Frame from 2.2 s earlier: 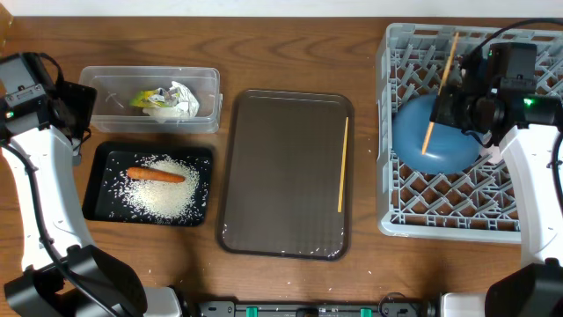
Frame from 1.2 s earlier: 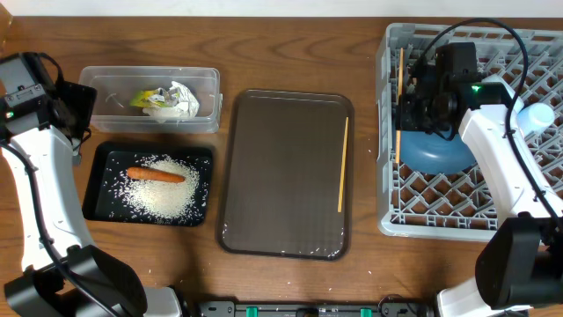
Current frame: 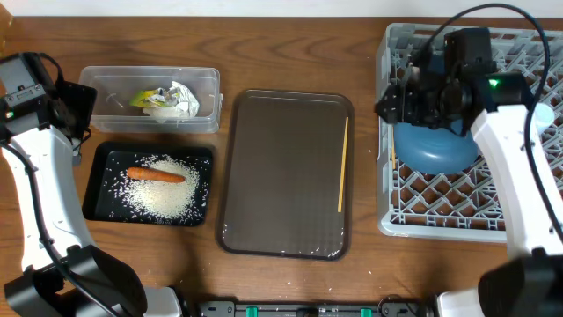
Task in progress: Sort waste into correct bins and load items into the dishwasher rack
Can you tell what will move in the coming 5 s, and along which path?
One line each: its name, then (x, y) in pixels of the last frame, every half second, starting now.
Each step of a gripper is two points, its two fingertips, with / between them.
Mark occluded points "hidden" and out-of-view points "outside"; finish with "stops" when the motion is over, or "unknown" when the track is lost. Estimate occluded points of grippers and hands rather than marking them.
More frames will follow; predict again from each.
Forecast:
wooden chopstick: (343, 165) (343, 165) (343, 165) (340, 165) (337, 165) (371, 122) (404, 79) (406, 79) (395, 95) stops
robot's right gripper: (372, 110)/(402, 113) (322, 135)/(351, 135) (321, 153)/(348, 155) (320, 162)/(345, 163) (336, 166)/(336, 166) (346, 123)/(346, 123) (419, 70)/(419, 70) (408, 81)/(409, 81) (398, 90)/(409, 93) (419, 103)/(442, 108) (419, 158)/(474, 167)

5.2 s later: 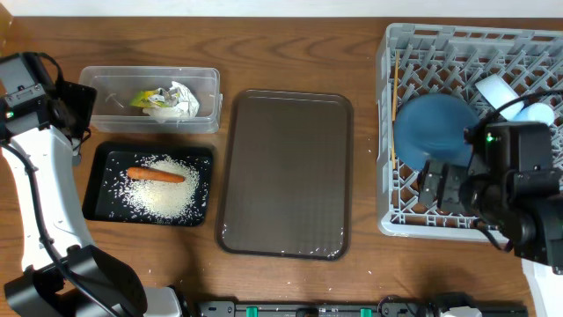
robot's left gripper: (71, 145)/(82, 100) (71, 145)/(82, 100) (71, 145)/(82, 100) (71, 145)/(82, 100) (71, 145)/(82, 100) (71, 145)/(82, 100) (71, 145)/(82, 100) (71, 145)/(82, 100) (72, 148)/(83, 102) (88, 196)/(104, 149) (135, 190)/(167, 161)
robot's right gripper: (419, 179)/(473, 188) (418, 184)/(472, 194) (410, 162)/(461, 166) (398, 174)/(445, 167) (408, 181)/(455, 174) stops

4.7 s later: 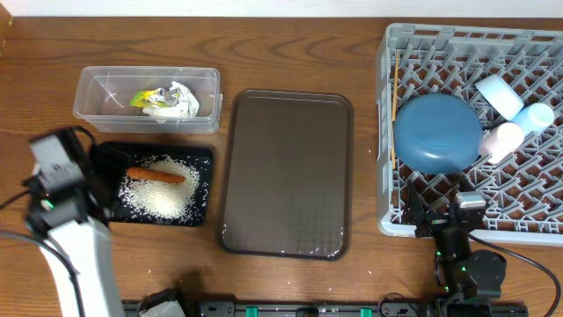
robot's left gripper: (100, 205)/(117, 160) (144, 202)/(178, 178) (148, 194)/(182, 176) (142, 188)/(179, 174) (148, 184)/(191, 176) stops

